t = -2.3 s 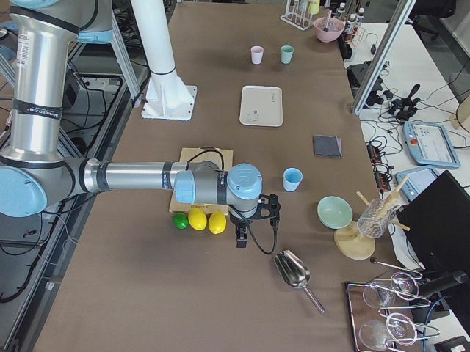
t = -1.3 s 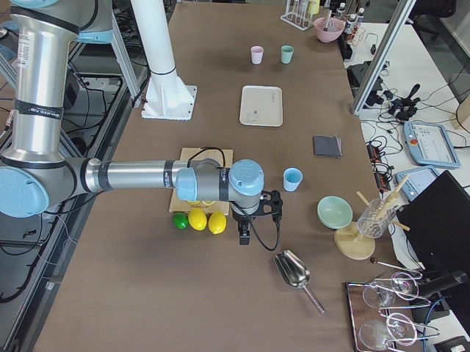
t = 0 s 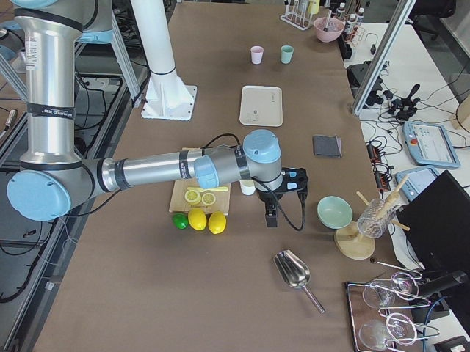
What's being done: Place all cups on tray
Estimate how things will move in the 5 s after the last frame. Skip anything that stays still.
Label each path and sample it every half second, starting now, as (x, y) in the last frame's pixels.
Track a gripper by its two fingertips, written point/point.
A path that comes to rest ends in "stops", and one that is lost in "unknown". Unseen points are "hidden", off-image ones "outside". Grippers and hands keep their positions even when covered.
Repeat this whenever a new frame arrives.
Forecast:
green cup: (287, 54) (287, 54) (287, 54) (286, 57) (285, 60) (284, 63) (281, 70) (278, 78) (275, 86) stops
robot's left gripper: outside/(286, 3) (292, 22)/(287, 28) (290, 40)/(286, 46) (288, 46)/(284, 52) (287, 50)/(287, 51) (286, 57)/(286, 57) (278, 75)/(277, 75) (274, 82)/(274, 82) (278, 77)/(276, 82) (285, 63)/(281, 70) (286, 61)/(282, 68)
robot's right gripper: (273, 200)/(273, 225) (281, 184)/(282, 206) (281, 177)/(282, 198) (281, 177)/(281, 197) (281, 177)/(281, 198) (280, 178)/(281, 199) (279, 179)/(280, 200) (280, 180)/(280, 200) (281, 175)/(280, 195) (268, 173)/(265, 192) (252, 181)/(249, 199)

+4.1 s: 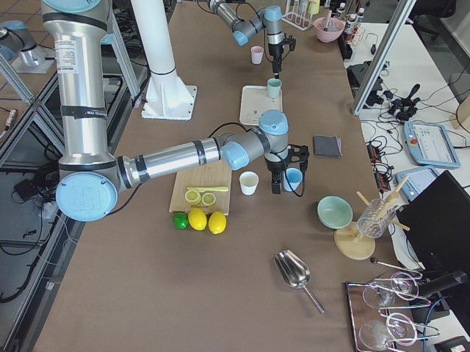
cream white cup: (249, 183) (249, 183) (249, 183) (249, 183) (256, 167) (264, 138) (259, 118) (248, 109) stops
robot's left gripper: (279, 74)/(277, 79) (285, 62)/(282, 69) (286, 61)/(282, 68) (286, 61)/(282, 68) (286, 61)/(282, 68) (286, 61)/(283, 68) (292, 47)/(288, 54) (293, 40)/(289, 47) (287, 37)/(283, 44) (271, 36)/(267, 42) (260, 45)/(255, 51)
robot's right gripper: (280, 173)/(278, 193) (262, 176)/(260, 195) (251, 181)/(248, 198) (249, 184)/(246, 195) (253, 176)/(253, 176) (265, 140)/(265, 140) (259, 115)/(258, 116) (245, 110)/(245, 111) (257, 103)/(252, 111) (282, 107)/(276, 121) (296, 131)/(293, 147)

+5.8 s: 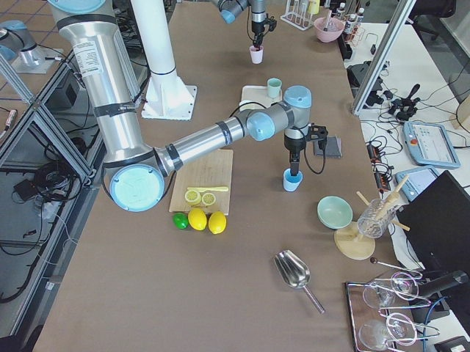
pink cup: (257, 55) (254, 67) (251, 79) (251, 84) stops
blue cup: (292, 180) (292, 180) (292, 180) (292, 180) (292, 179) (293, 169) (293, 159) (293, 148) (282, 126) (272, 106) (272, 107)
robot's left gripper: (257, 53)/(257, 53) (251, 69)/(251, 69) (249, 80)/(249, 80) (252, 82)/(252, 83) (262, 70)/(260, 77) (276, 52)/(271, 59) (276, 51)/(272, 58) (276, 51)/(272, 58) (281, 41)/(277, 48) (283, 33)/(278, 39) (282, 32)/(277, 39)
robot's right gripper: (294, 157)/(294, 174) (295, 180)/(296, 198) (296, 182)/(297, 201) (297, 179)/(298, 198) (298, 175)/(299, 194) (292, 177)/(293, 194) (290, 184)/(290, 185) (293, 154)/(293, 155) (279, 117)/(279, 118) (269, 108)/(269, 109) (278, 103)/(273, 113)

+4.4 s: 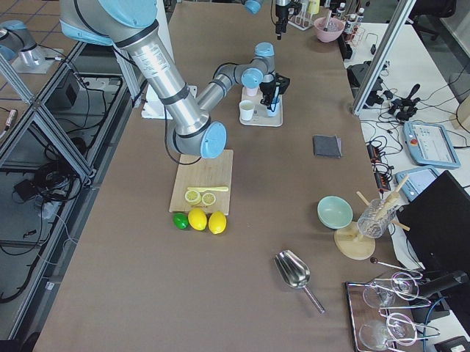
robot's left gripper: (283, 33)/(278, 40) (282, 32)/(277, 39) (282, 25)/(278, 32) outside/(278, 5) outside outside outside outside outside stops
robot's right gripper: (270, 108)/(269, 109) (277, 104)/(272, 112) (281, 112)/(277, 125) (286, 142)/(288, 159) (271, 183)/(276, 204) (258, 206)/(261, 230) (257, 211)/(257, 237) (251, 211)/(249, 238) (245, 213)/(243, 239) (242, 211)/(242, 236) (236, 217)/(235, 242)

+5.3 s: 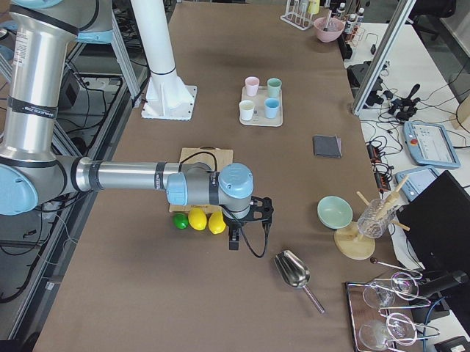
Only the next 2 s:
robot's right gripper: (236, 220)/(235, 245) (236, 233)/(230, 260) (233, 235)/(227, 263) stops

